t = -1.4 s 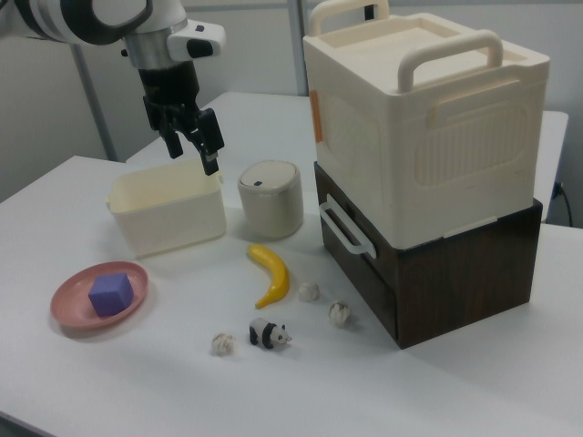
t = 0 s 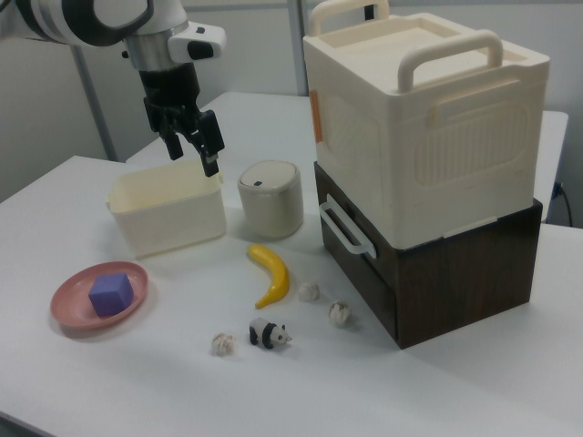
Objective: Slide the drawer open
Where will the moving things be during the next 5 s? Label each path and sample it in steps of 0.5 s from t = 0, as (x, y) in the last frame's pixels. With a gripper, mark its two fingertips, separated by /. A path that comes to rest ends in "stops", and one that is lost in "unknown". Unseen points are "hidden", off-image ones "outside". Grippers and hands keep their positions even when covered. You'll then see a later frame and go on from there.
wooden drawer with white handle: (373, 244) (373, 244) (373, 244) (373, 244) (373, 244) (373, 244) (373, 244) (373, 244) (366, 244) (355, 244) (343, 244)
gripper: (212, 173)/(180, 159) (221, 172)/(176, 167) (246, 178)/(193, 190) (285, 192)/(235, 212) (324, 193)/(282, 222) (338, 226)/(299, 255) (343, 227)/(305, 255) (343, 234)/(304, 261) (324, 231)/(285, 254) (298, 234)/(256, 249) (286, 235)/(243, 246)

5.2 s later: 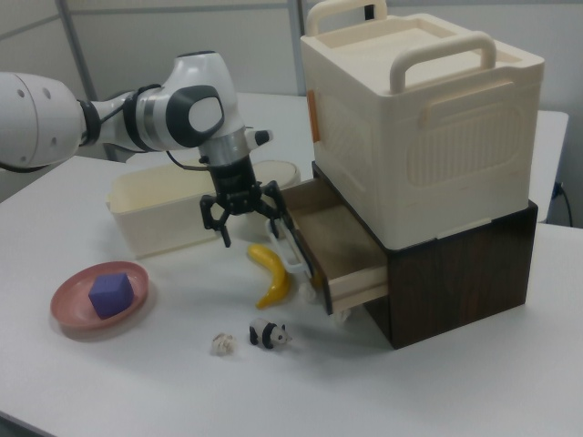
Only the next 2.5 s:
wooden drawer with white handle: (340, 244) (334, 245) (328, 246) stops
gripper: (275, 237)/(231, 246) (262, 235)/(218, 239) (249, 194)/(204, 189) (232, 168)/(194, 153) (218, 165)/(188, 144) (219, 159)/(184, 142)

